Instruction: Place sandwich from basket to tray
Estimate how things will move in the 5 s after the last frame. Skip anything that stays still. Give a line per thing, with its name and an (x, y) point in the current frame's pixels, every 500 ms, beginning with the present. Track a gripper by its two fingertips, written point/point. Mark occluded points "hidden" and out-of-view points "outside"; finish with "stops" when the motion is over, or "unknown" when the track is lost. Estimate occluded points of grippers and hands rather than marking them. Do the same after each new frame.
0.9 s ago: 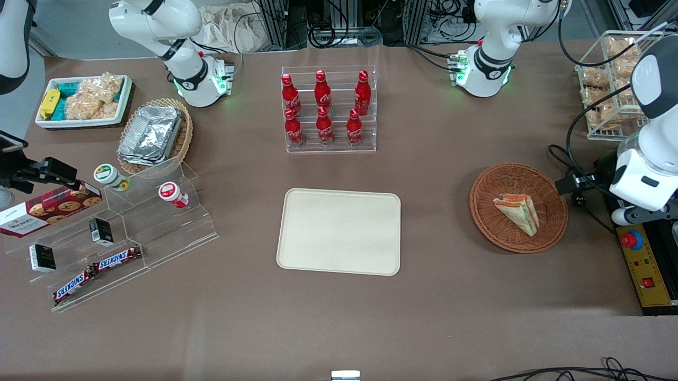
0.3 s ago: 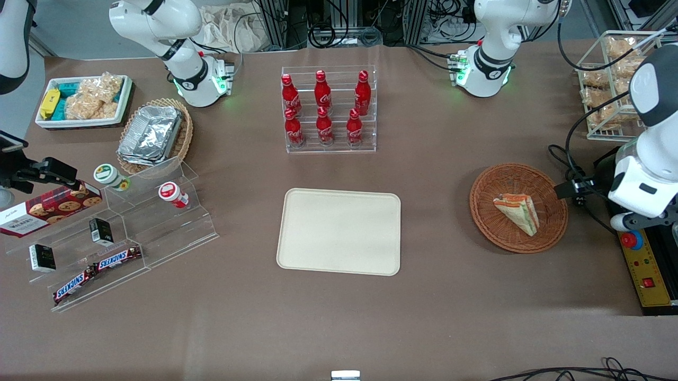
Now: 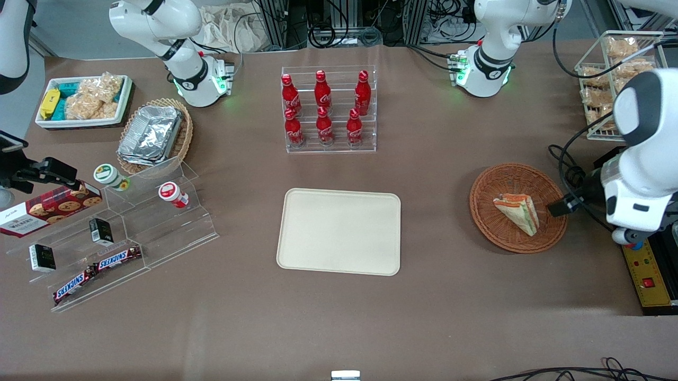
wrapped triangular sandwich: (519, 212) (519, 212) (519, 212) (518, 212) (521, 213) (488, 215) (434, 217) hidden hidden (378, 222) (378, 222)
gripper: (555, 216)/(586, 197) (530, 226)/(547, 202) (525, 220)/(537, 196) (524, 223)/(531, 204) (527, 221)/(530, 213) (541, 224)/(544, 219) (439, 219)/(444, 217) (376, 219)/(381, 219) (375, 221)/(382, 220) (378, 236)/(406, 231) (466, 222)/(502, 214)

